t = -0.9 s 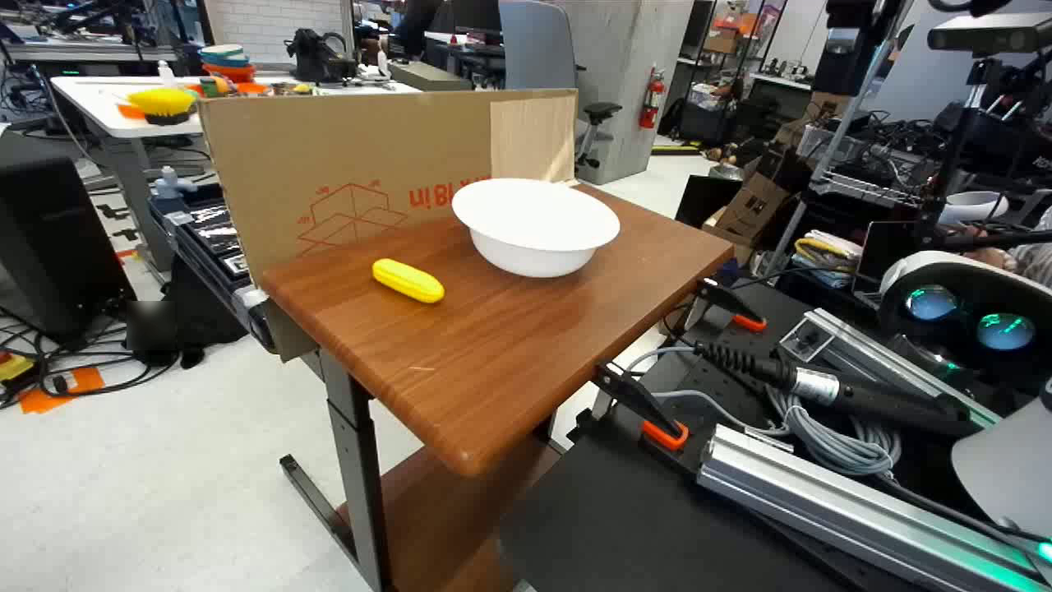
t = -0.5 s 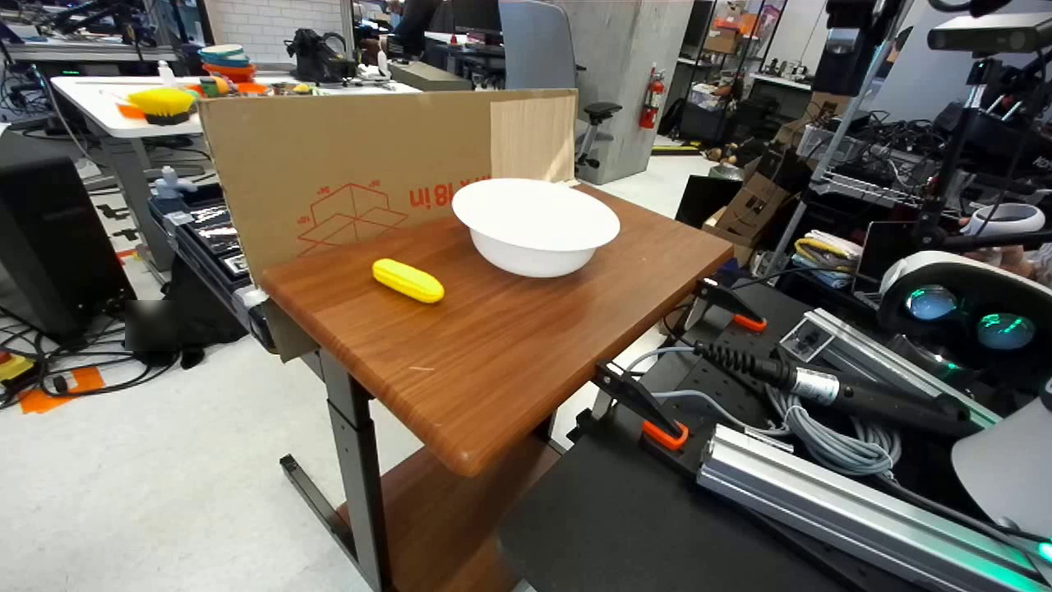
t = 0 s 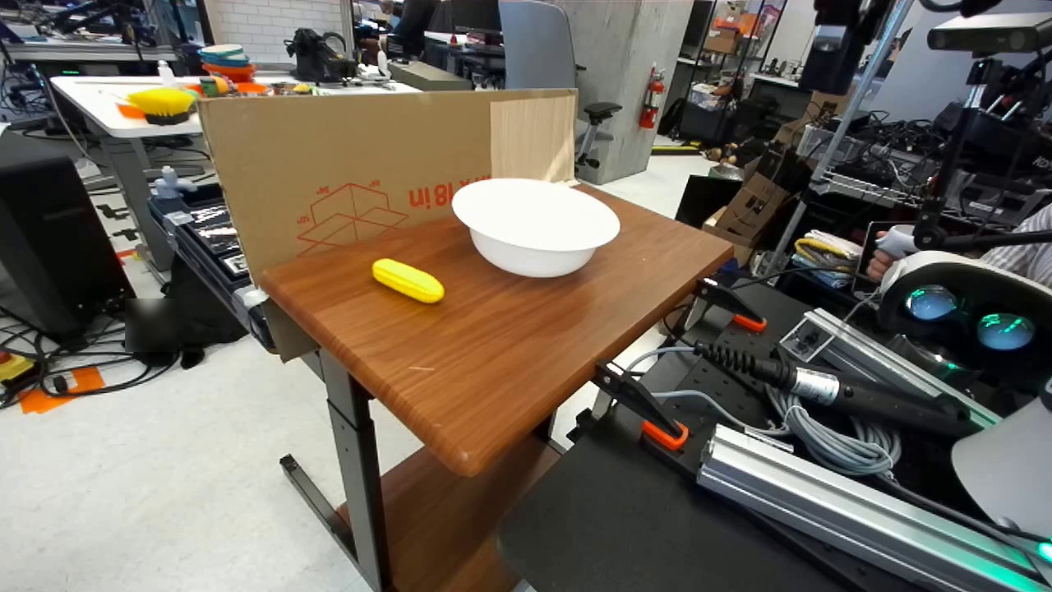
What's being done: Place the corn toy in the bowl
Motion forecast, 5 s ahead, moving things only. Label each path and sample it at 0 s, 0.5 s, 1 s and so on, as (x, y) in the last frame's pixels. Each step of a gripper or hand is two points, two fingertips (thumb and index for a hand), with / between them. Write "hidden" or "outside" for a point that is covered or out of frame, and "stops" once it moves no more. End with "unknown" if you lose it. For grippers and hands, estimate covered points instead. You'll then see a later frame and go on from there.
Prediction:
yellow corn toy: (408, 281) (408, 281) (408, 281) (408, 281) (408, 281) (408, 281) (408, 281) (408, 281) (413, 279) (413, 274) (399, 237)
white VR controller: (896, 247) (814, 290) (787, 294) hidden hidden hidden hidden hidden hidden hidden (816, 300)
human hand: (883, 252)/(871, 263) (827, 301)/(816, 308) outside outside outside outside outside outside outside outside outside
gripper: (831, 93)/(815, 91) (686, 111)/(651, 107) (533, 143)/(475, 146) (440, 151)/(365, 156) (444, 209)/(372, 222) (450, 227)/(382, 242) (433, 237)/(362, 254) (446, 256)/(375, 273) (436, 270)/(392, 279) (427, 276)/(404, 280) (406, 251)/(382, 254)

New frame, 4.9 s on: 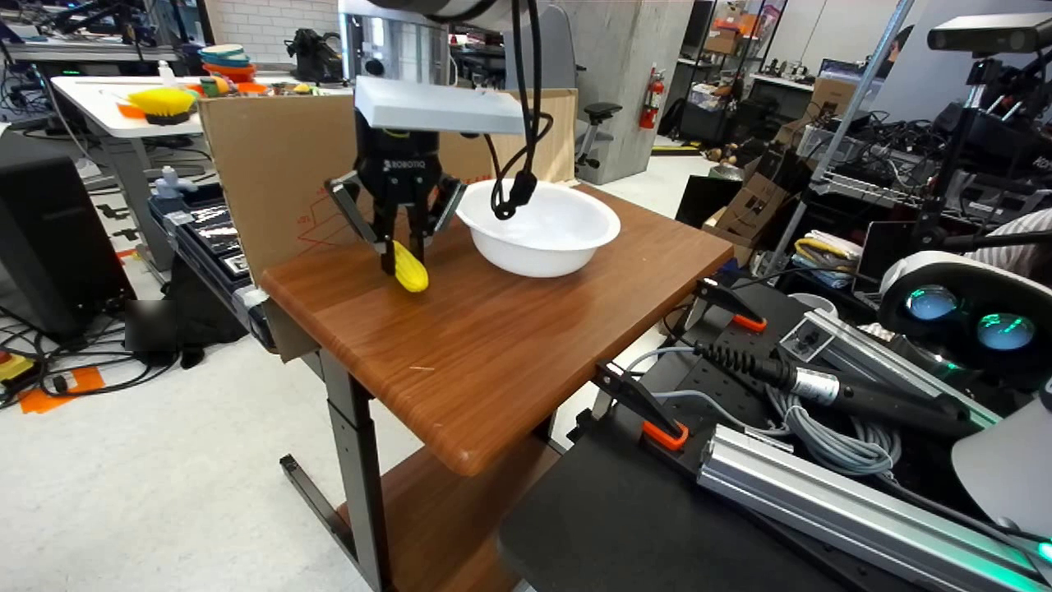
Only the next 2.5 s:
yellow corn toy: (404, 265) (384, 160) (445, 110) (523, 132) (541, 175) (538, 221)
white VR controller: (812, 311) (828, 270) (840, 268) (840, 280) (848, 270) (865, 253)
human hand: outside (827, 260)/(809, 261) (831, 277)/(815, 281) (832, 291)/(817, 297) (840, 283)/(823, 288) (858, 266)/(841, 269)
gripper: (416, 265)/(393, 269) (379, 180)/(351, 179) (456, 92)/(431, 86) (547, 149)/(527, 145) (557, 159)/(527, 154) (579, 160)/(516, 151)

